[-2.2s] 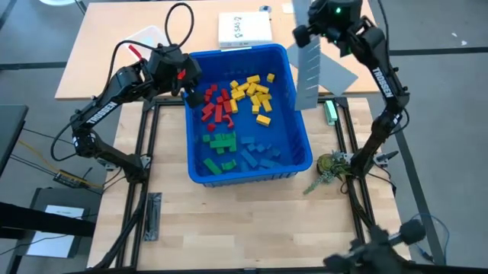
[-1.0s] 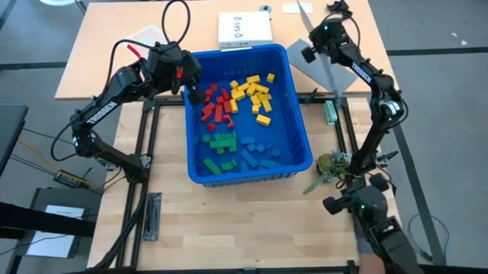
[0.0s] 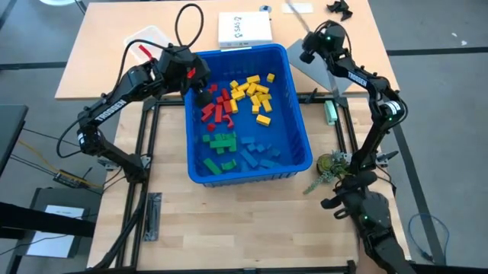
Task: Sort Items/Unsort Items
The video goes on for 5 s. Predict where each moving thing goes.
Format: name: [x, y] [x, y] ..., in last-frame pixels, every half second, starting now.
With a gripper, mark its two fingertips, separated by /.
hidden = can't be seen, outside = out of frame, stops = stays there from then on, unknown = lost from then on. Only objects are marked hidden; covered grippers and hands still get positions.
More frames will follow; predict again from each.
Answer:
gray slotted divider panel: [316, 52] [319, 58] [321, 64] [324, 69] stops
robot's left gripper: [209, 72]/[211, 76] [210, 72]/[211, 76] [210, 72]/[212, 76] [212, 77]/[214, 81] [207, 87]/[209, 89] [211, 102]/[212, 104] stops
robot's right gripper: [309, 33]/[310, 32] [303, 44]/[304, 43] [302, 53]/[304, 51] [305, 37]/[313, 30] [284, 58]/[291, 49] [256, 96]/[260, 87] [257, 114]/[259, 106] [261, 123]/[264, 114] [263, 128]/[265, 120] [260, 120]/[261, 114] [265, 140]/[265, 133]

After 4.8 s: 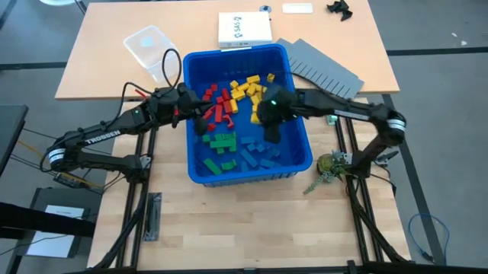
yellow rectangular block: [258, 119] [265, 146] [271, 174] [275, 192] [276, 197] [286, 207] hidden hidden hidden [303, 202] [303, 202]
robot's left gripper: [213, 102]/[214, 104] [213, 101]/[214, 103] [213, 100]/[214, 102] [213, 100]/[214, 102] [208, 130]/[209, 132] [207, 164]/[207, 166] [210, 184]/[210, 184] [211, 183]/[211, 183] stops
robot's right gripper: [259, 124]/[260, 118] [262, 157]/[261, 150] [275, 188]/[273, 181] [277, 196]/[277, 189] [280, 200]/[281, 193] [289, 222]/[289, 215] [302, 212]/[303, 206] [305, 218]/[308, 201] [298, 216]/[300, 199] [265, 166]/[268, 149] [244, 114]/[253, 101]

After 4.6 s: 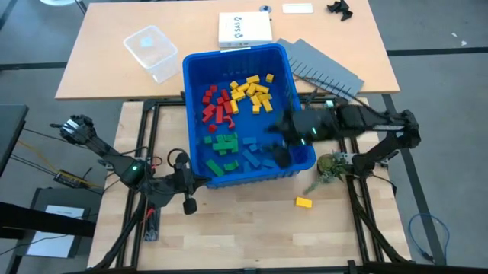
small yellow cube: [255, 110] hidden hidden hidden hidden [255, 110] hidden hidden hidden [256, 107] [252, 100]
robot's right gripper: [259, 149]/[264, 133] [243, 112]/[252, 100] [240, 123]/[247, 112] [241, 130]/[248, 119] [239, 126]/[247, 115] [247, 105]/[258, 97] [248, 107]/[259, 103] [250, 111]/[260, 107] [255, 111]/[259, 109] [253, 112]/[257, 109] [247, 102]/[251, 98]

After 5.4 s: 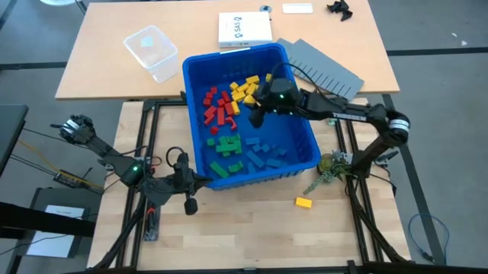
small yellow cube: [249, 100] [251, 140] [266, 187] [275, 204] [283, 212] [287, 214] [291, 219] hidden hidden hidden [289, 215]
robot's right gripper: [244, 104]/[247, 99] [247, 145]/[247, 138] [264, 197]/[262, 188] [275, 214]/[273, 205] [283, 221]/[282, 213] [285, 220]/[285, 213] [291, 224]/[290, 217] [289, 220]/[289, 213] [288, 219]/[287, 212] [288, 220]/[288, 210] [295, 223]/[294, 210]

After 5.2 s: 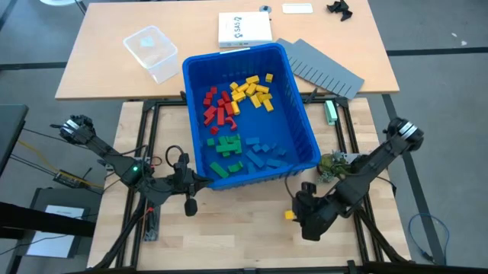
robot's left gripper: [214, 181]/[214, 182] [214, 181]/[214, 182] [214, 181]/[214, 182] [214, 181]/[214, 182] [214, 181]/[214, 182] [215, 183]/[215, 184] [217, 180]/[217, 181] [217, 176]/[217, 178] [217, 170]/[219, 177] stops
robot's right gripper: [294, 220]/[294, 208] [293, 218]/[293, 206] [297, 230]/[295, 217] [278, 197]/[278, 182] [259, 132]/[261, 117] [252, 109]/[256, 94] [241, 105]/[247, 93] [244, 105]/[251, 95] [251, 104]/[259, 95] [255, 108]/[263, 99] [255, 109]/[264, 100]

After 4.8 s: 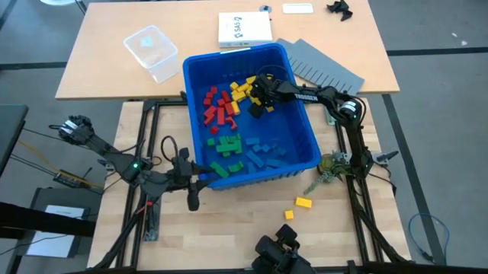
robot's left gripper: [215, 170]/[217, 178] [216, 170]/[218, 179] [221, 209]/[218, 218] [219, 188]/[219, 197] [213, 167]/[215, 176] [217, 161]/[219, 169] stops
robot's right gripper: [255, 109]/[264, 100] [252, 106]/[260, 98] [241, 102]/[249, 93] [242, 102]/[250, 92] [248, 99]/[256, 89] [261, 106]/[269, 97] [269, 110]/[277, 102] [259, 119]/[266, 110] [270, 117]/[275, 107] [271, 122]/[275, 115] [265, 118]/[267, 114]

